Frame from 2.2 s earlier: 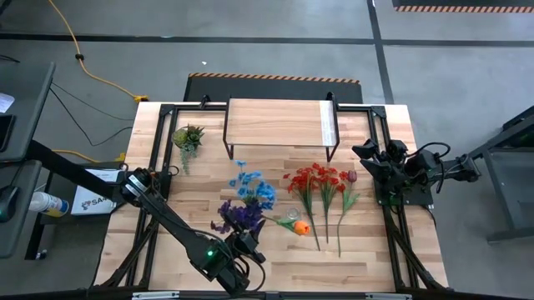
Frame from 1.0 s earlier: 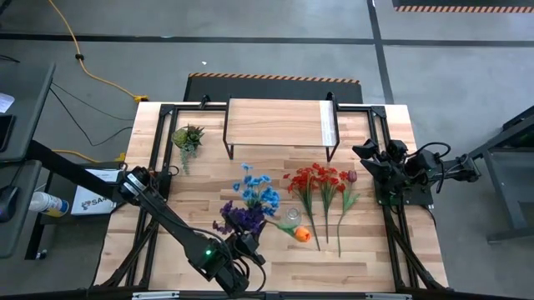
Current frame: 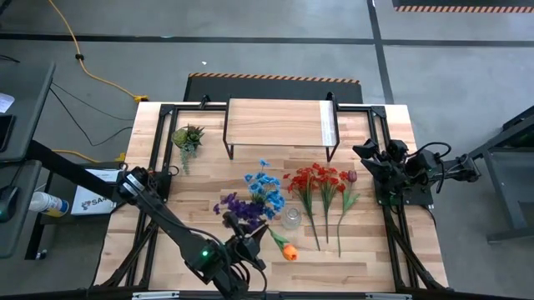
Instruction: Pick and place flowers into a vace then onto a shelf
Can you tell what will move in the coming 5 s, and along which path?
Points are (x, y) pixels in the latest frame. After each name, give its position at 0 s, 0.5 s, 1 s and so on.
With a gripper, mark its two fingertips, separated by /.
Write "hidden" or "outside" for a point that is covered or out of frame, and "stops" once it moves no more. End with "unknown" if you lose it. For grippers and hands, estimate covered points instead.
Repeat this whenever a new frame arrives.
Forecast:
robot's left gripper: (265, 220)/(268, 226) (265, 224)/(268, 230) (266, 243)/(268, 250) (268, 230)/(270, 237) (269, 225)/(271, 231) (268, 224)/(269, 228) (265, 223)/(268, 229) (267, 225)/(269, 230) stops

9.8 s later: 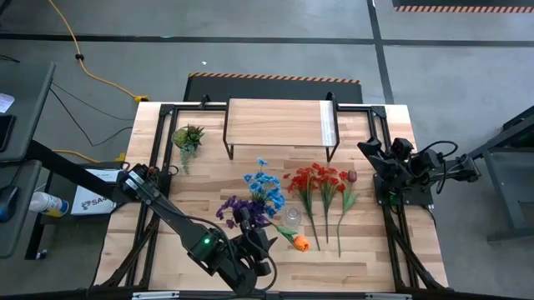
orange tulip: (285, 233) (285, 233) (286, 232) (285, 228) (285, 223) (284, 223) (284, 223) (281, 226) (279, 224) stops
robot's left gripper: (271, 223)/(277, 238) (274, 218)/(280, 231) (275, 219)/(279, 228) (276, 221)/(278, 226) (275, 221)/(276, 225) (274, 220)/(275, 224) (273, 222)/(275, 226) (271, 224)/(272, 227) (269, 223)/(270, 226) stops

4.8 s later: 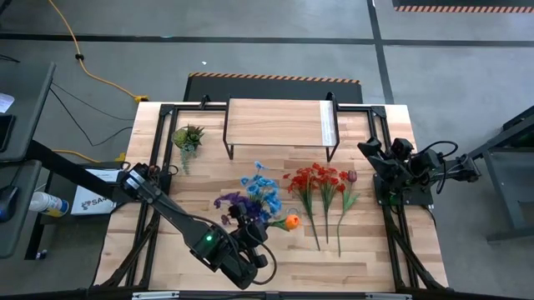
orange tulip: (278, 223) (276, 223) (279, 227) (280, 227) (280, 227) (279, 227) (279, 227) (279, 227) (276, 233) (272, 237) (271, 237)
robot's left gripper: (267, 223)/(268, 226) (266, 222)/(267, 226) (266, 226)/(267, 230) (266, 227)/(268, 231) (267, 227)/(268, 231) (266, 227)/(268, 231) (266, 227)/(268, 231) (266, 227)/(267, 231) (265, 228)/(268, 236) stops

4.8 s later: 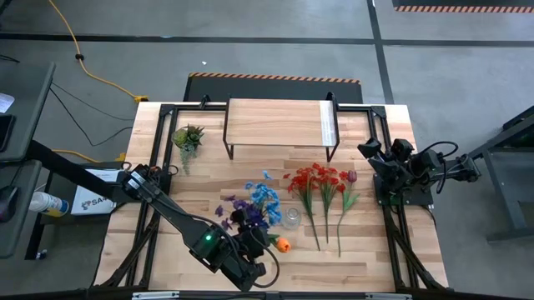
robot's left gripper: (266, 230)/(269, 239) (263, 228)/(266, 237) (260, 228)/(263, 237) (254, 230)/(256, 239) (251, 231)/(253, 240) (247, 237)/(249, 247) (241, 257)/(241, 269) (250, 279)/(247, 295) (263, 285)/outside (266, 281)/(263, 296) (261, 280)/(259, 294)
robot's right gripper: (368, 160)/(358, 146) (368, 160)/(358, 146) (368, 160)/(358, 146) (369, 160)/(358, 146) (369, 159)/(358, 146) (369, 159)/(358, 146) (380, 157)/(366, 143) (388, 163)/(376, 145) (388, 172)/(378, 154) (370, 189)/(369, 174) (360, 195)/(366, 181)

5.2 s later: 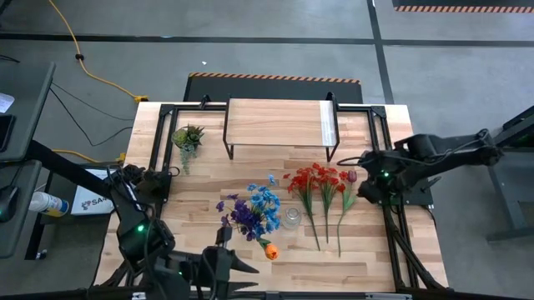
robot's left gripper: (258, 273)/(257, 287) (253, 264)/(253, 277) (252, 263)/(252, 276) (250, 264)/(250, 276) (248, 263)/(248, 276) (246, 269)/(245, 282) stops
robot's right gripper: (357, 196)/(365, 184) (353, 188)/(365, 181) (349, 193)/(364, 188) (348, 191)/(363, 185) (345, 192)/(362, 187) (350, 186)/(367, 181) (347, 186)/(364, 182) (348, 188)/(365, 184) (346, 190)/(361, 186) (346, 191)/(354, 189) (346, 191)/(348, 191)

